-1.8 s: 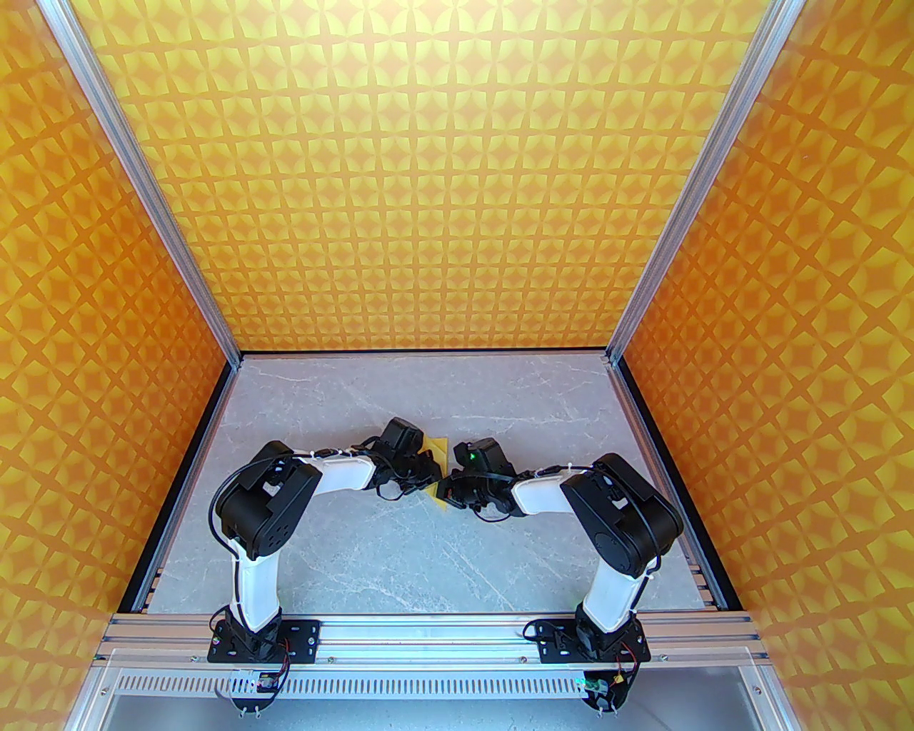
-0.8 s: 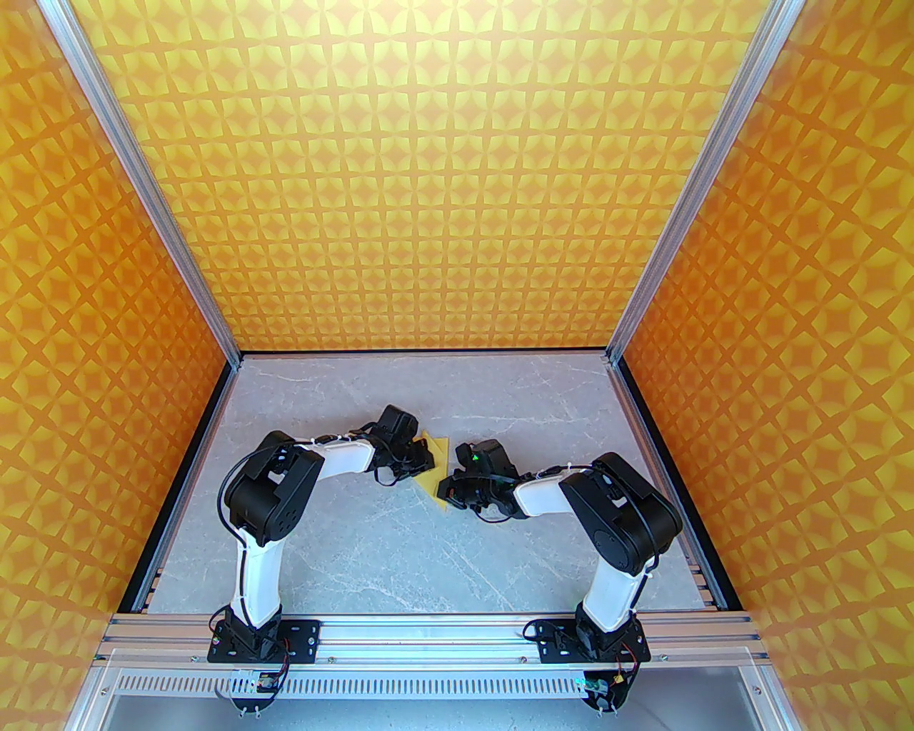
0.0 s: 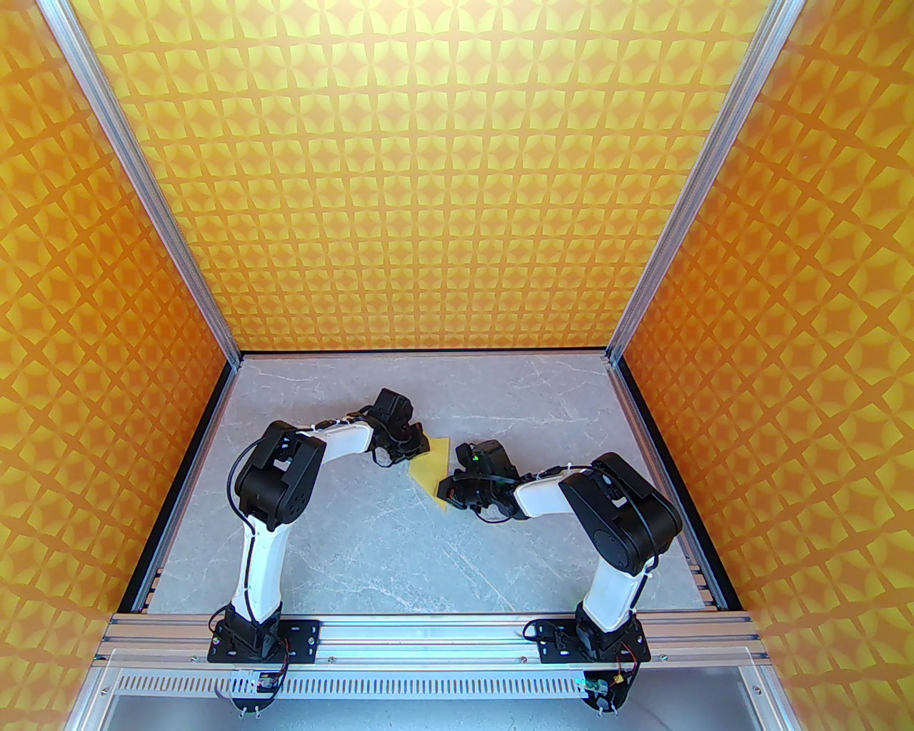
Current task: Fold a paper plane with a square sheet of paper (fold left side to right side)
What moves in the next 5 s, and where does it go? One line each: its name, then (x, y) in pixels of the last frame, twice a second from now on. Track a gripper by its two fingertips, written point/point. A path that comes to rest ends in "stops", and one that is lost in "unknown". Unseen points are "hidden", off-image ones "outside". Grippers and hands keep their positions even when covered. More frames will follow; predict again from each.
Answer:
left gripper: (427, 453)/(430, 448) (422, 441)/(426, 437) (407, 424)/(411, 419) (406, 431)/(409, 425) (415, 453)/(419, 449) (422, 468)/(426, 464) (427, 470)/(430, 466) (434, 473)/(437, 469) (435, 476)/(438, 471) (432, 479)/(437, 473) (416, 476)/(422, 471)
right gripper: (440, 500)/(437, 494) (440, 500)/(437, 494) (442, 501)/(440, 495) (445, 494)/(441, 490) (445, 483)/(441, 480) (446, 478)/(441, 475) (446, 480)/(441, 477) (446, 480)/(441, 477) (445, 480)/(441, 476) (450, 478)/(447, 473) (465, 462)/(461, 456)

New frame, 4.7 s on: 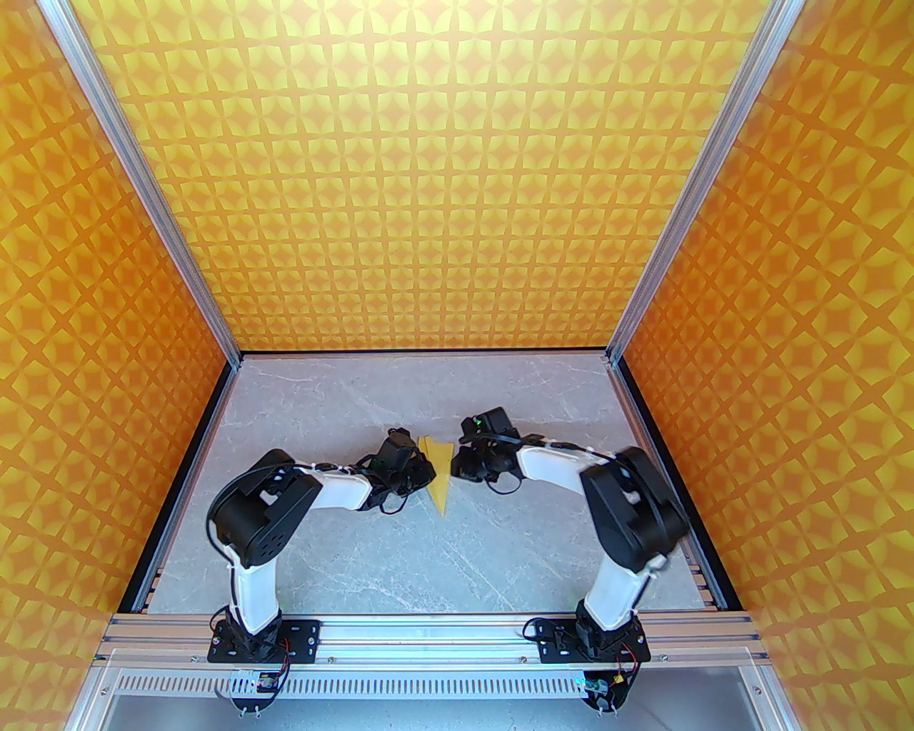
yellow folded paper: (436, 470) (398, 464) (401, 468) (420, 480) stops
left gripper: (431, 481)/(436, 474) (406, 473)/(413, 468) (446, 483)/(454, 478) (453, 495)/(460, 493) (431, 483)/(441, 480) (420, 491)/(427, 487) (411, 497)/(417, 493) (411, 500)/(416, 495) stops
right gripper: (454, 477)/(451, 471) (473, 453)/(467, 445) (491, 448)/(486, 441) (496, 450)/(490, 443) (480, 451)/(474, 444) (460, 473)/(456, 465) (447, 485)/(443, 480) (436, 488)/(431, 483) (428, 485)/(424, 479) stops

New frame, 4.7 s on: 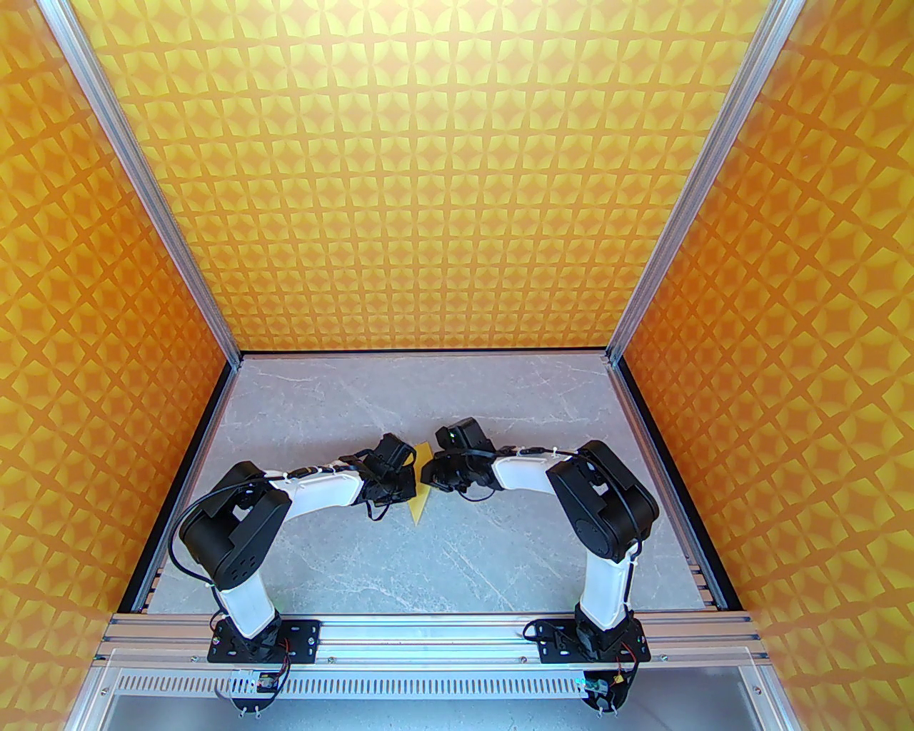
left gripper: (411, 500)/(416, 495) (414, 508)/(419, 503) (417, 516)/(423, 511) (420, 523)/(426, 518) (423, 529)/(429, 524) (426, 531)/(431, 525) (418, 514)/(423, 509) (411, 498)/(416, 493) stops

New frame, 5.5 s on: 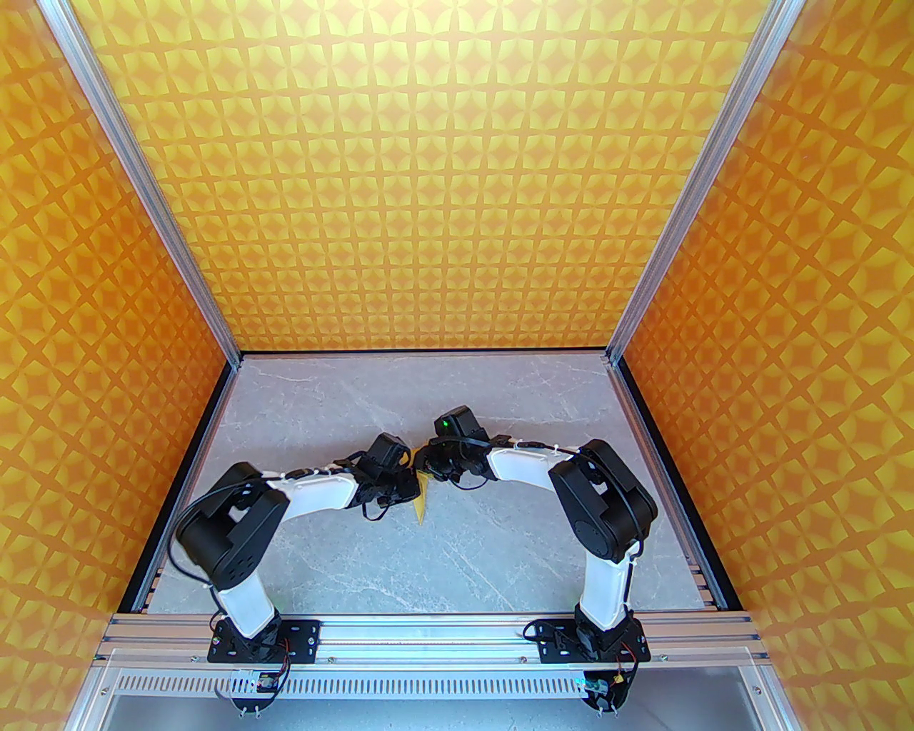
right gripper: (417, 471)/(413, 465) (417, 471)/(413, 465) (417, 471)/(413, 465) (417, 471)/(413, 465) (417, 471)/(413, 465) (425, 481)/(420, 475) (431, 494)/(426, 488) (430, 498)/(425, 493) (429, 509)/(425, 504) stops

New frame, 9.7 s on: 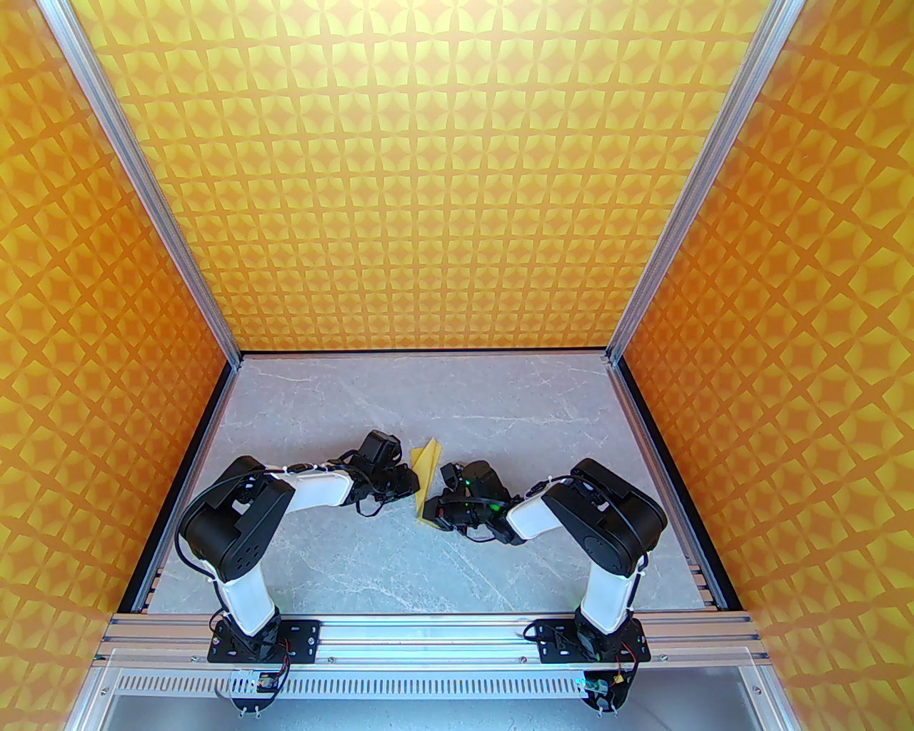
left gripper: (417, 493)/(420, 488) (417, 493)/(420, 488) (417, 493)/(420, 488) (417, 493)/(420, 488) (417, 493)/(420, 488) (417, 493)/(420, 488) (422, 480)/(424, 473) (425, 470)/(429, 463) stops

